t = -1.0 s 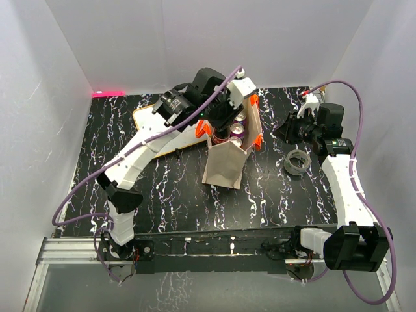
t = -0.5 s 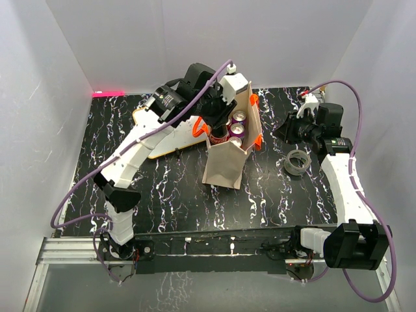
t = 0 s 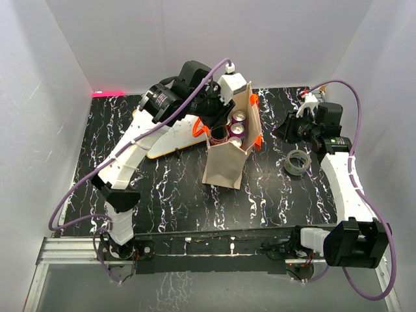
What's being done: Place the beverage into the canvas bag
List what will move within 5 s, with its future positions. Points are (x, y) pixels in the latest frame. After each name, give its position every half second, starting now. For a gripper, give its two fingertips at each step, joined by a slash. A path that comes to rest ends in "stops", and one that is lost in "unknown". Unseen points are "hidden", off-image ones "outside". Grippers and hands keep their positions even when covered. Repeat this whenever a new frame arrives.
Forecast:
cola bottle with red cap: (218, 133) (213, 131) (215, 133) (216, 135) (215, 136) (214, 138) (213, 140) (213, 144) (214, 150) hidden hidden
robot's left gripper: (222, 116)/(226, 121) (212, 116)/(216, 120) (219, 116)/(223, 122) (218, 120)/(222, 126) (218, 122)/(221, 128) (216, 124)/(219, 130) (215, 128)/(218, 133) (215, 133)/(218, 138) (214, 143)/(216, 149) (217, 143)/(219, 149) (216, 147)/(217, 153)
robot's right gripper: (273, 131)/(276, 131) (273, 132)/(276, 131) (273, 133)/(276, 132) (272, 136)/(275, 136) (273, 136)/(275, 136) (272, 137)/(275, 137) (273, 137)/(276, 137) (272, 140)/(275, 140) stops

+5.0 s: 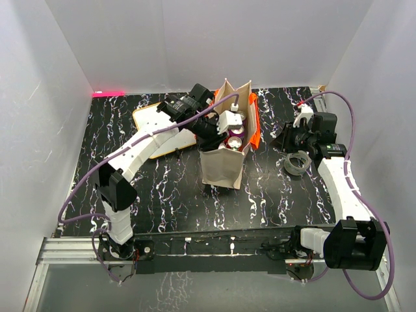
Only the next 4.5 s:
robot's left gripper: (217, 147)/(217, 153) (217, 136)/(220, 155) (197, 103)/(211, 123) (125, 99)/(150, 107) (99, 102)/(129, 105) (97, 119)/(127, 118) (90, 124)/(119, 122) (88, 126)/(117, 123) stops
robot's right gripper: (271, 143)/(274, 143) (271, 142)/(273, 141) (272, 127)/(278, 127) (281, 114)/(304, 113) (293, 112)/(321, 110) (301, 110)/(331, 109) (301, 120)/(330, 117) (301, 124)/(330, 120) stops

